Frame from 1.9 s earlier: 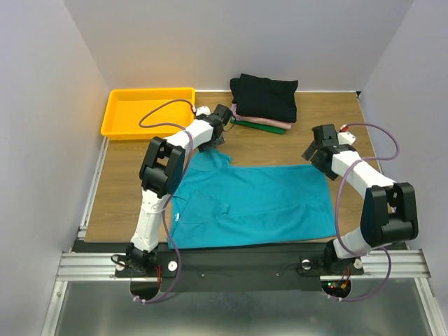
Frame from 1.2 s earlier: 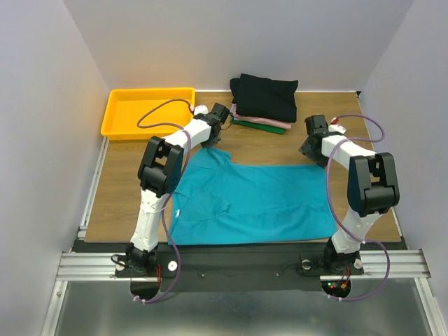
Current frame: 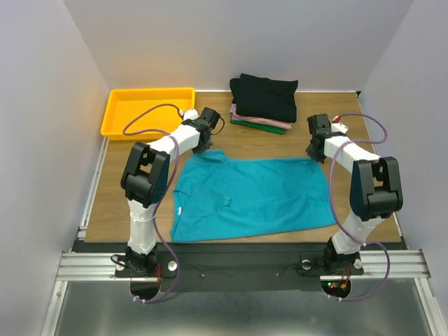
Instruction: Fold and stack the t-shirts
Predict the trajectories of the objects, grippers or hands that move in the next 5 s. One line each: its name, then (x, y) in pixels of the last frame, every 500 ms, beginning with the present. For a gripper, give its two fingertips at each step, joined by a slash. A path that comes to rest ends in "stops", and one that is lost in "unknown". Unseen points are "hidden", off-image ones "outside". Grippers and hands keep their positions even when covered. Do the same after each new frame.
teal t-shirt: (248, 196) (250, 200) (252, 204) (253, 207) (253, 208) (253, 209) (253, 209) (250, 209) (244, 211) (246, 207) (253, 199)
robot's left gripper: (200, 151)/(201, 150) (204, 168)/(205, 168) (203, 179)/(204, 178) (206, 192)/(206, 192) (196, 213)/(211, 205) (194, 212)/(215, 200) (213, 197)/(235, 188) (207, 207)/(227, 197) (194, 206)/(214, 195) (181, 201)/(199, 188) (209, 157)/(228, 149)
robot's right gripper: (316, 158)/(316, 158) (320, 170)/(320, 170) (322, 172)/(322, 172) (323, 174)/(323, 174) (319, 186)/(327, 192) (310, 171)/(331, 183) (289, 175)/(308, 185) (312, 184)/(332, 197) (310, 172)/(331, 185) (280, 176)/(298, 184) (277, 197)/(294, 206)

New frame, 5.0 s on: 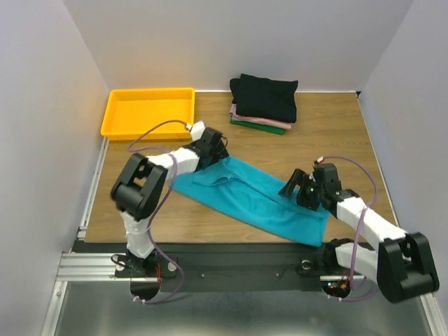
teal t-shirt: (253, 200) (252, 193) (245, 194) (245, 192) (243, 189) (243, 189) (242, 186) (238, 173) (236, 168) stops
robot's left gripper: (207, 161)/(225, 153) (233, 125)/(251, 121) (223, 127)/(241, 122) (222, 135)/(246, 133) (245, 245)/(267, 259) (253, 253)/(266, 264) (260, 259)/(260, 259) (252, 224)/(252, 224) (231, 189)/(231, 189) (223, 175)/(223, 175) (207, 170)/(230, 168)
robot's right gripper: (278, 195)/(295, 204) (264, 218)/(280, 223) (258, 224)/(275, 226) (273, 218)/(295, 225) (284, 222)/(305, 231) (285, 237)/(300, 243) (289, 240)/(290, 240) (276, 203)/(277, 203) (261, 166)/(262, 166) (255, 155)/(256, 156) (246, 151)/(266, 157)

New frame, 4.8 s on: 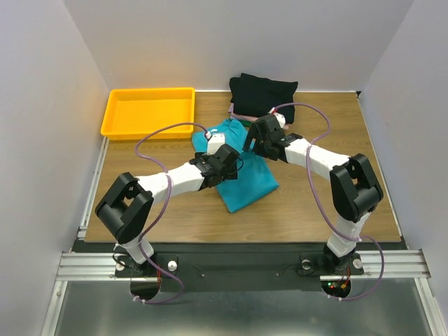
teal t-shirt: (235, 165) (235, 165) (235, 166) (234, 171) (240, 192) (241, 204) (230, 197) (216, 193) (211, 194) (211, 194) (216, 202)
robot's left gripper: (208, 172)/(231, 171) (221, 184)/(245, 186) (232, 203)/(248, 208) (241, 209)/(241, 209) (269, 235)/(269, 236) (260, 225)/(261, 225) (224, 207)/(224, 207) (206, 202)/(206, 202) (177, 214)/(195, 199) (177, 213)/(195, 197) (178, 203)/(197, 190)
robot's right gripper: (246, 147)/(265, 154) (261, 170)/(282, 178) (270, 181)/(282, 188) (274, 189)/(275, 190) (289, 187)/(289, 188) (280, 174)/(281, 174) (248, 160)/(249, 160) (215, 158)/(215, 158) (196, 160)/(212, 160) (211, 177)/(228, 175) (225, 200)/(243, 200)

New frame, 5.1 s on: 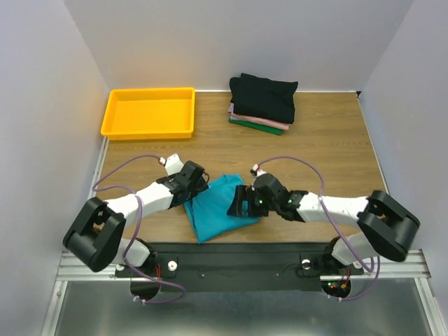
teal t-shirt: (220, 208) (221, 210) (222, 211) (222, 208) (221, 206) (220, 206) (219, 205) (213, 196) (213, 162) (224, 125) (231, 94)
robot's left gripper: (183, 196)/(202, 184) (182, 182)/(201, 171) (197, 190)/(201, 188) (198, 182)/(198, 182) (187, 189)/(192, 186) (173, 187)/(192, 172) (167, 193)/(185, 178) (164, 194)/(183, 179) (159, 188)/(177, 172) (159, 185)/(178, 170) (159, 183)/(179, 167)
robot's right gripper: (228, 212)/(246, 213) (233, 192)/(254, 191) (243, 187)/(247, 187) (246, 182)/(246, 182) (239, 179)/(244, 179) (231, 178)/(251, 176) (238, 204)/(254, 200) (234, 188)/(234, 188) (236, 150)/(236, 150) (242, 109)/(242, 109) (246, 82)/(246, 82)

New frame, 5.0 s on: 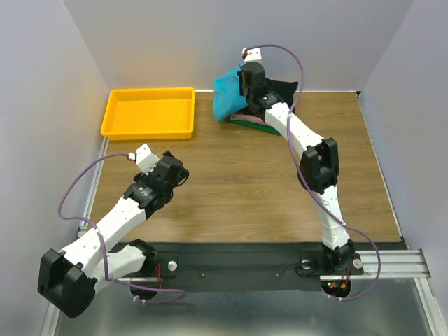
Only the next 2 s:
teal t-shirt: (232, 92) (249, 83) (265, 92) stops
robot's right gripper: (248, 80)/(248, 80) (270, 73)/(270, 73) (286, 92)/(289, 93) (282, 90)/(304, 93) (291, 135)/(311, 143)

